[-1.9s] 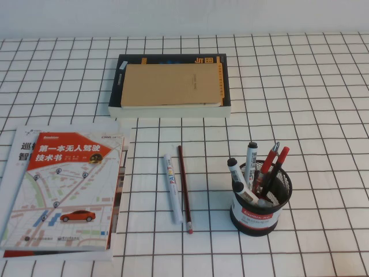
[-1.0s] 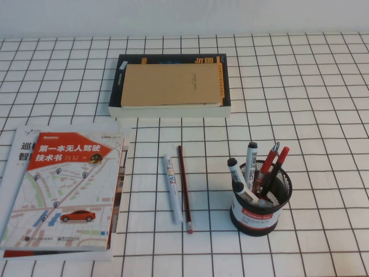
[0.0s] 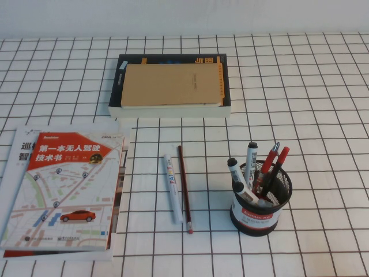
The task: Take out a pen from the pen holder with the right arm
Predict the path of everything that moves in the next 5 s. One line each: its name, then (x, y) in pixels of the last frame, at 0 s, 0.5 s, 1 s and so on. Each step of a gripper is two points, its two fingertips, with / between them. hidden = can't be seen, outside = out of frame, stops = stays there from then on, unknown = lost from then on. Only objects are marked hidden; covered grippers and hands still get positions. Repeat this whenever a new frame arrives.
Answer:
black robot gripper: outside outside (354, 204)/(357, 194) (307, 188)/(310, 181) (287, 182)/(304, 176) (300, 164)/(329, 158) (288, 161)/(315, 156) (276, 158)/(301, 154) (268, 155)/(290, 153) (272, 152)/(285, 151) (274, 148)/(285, 148)

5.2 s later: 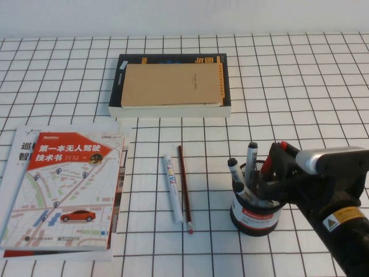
black marker with red cap: (270, 177) (287, 155) (226, 137) (171, 174) (157, 188) (160, 192) (163, 194) stops
black robot gripper: (275, 147)/(286, 146) (292, 121)/(305, 119) (214, 94)/(230, 83) (150, 135)/(164, 127) (142, 157)/(154, 154) (148, 164)/(162, 161) (160, 159)/(178, 158) (206, 125)/(224, 127) (298, 186)/(305, 180) outside outside

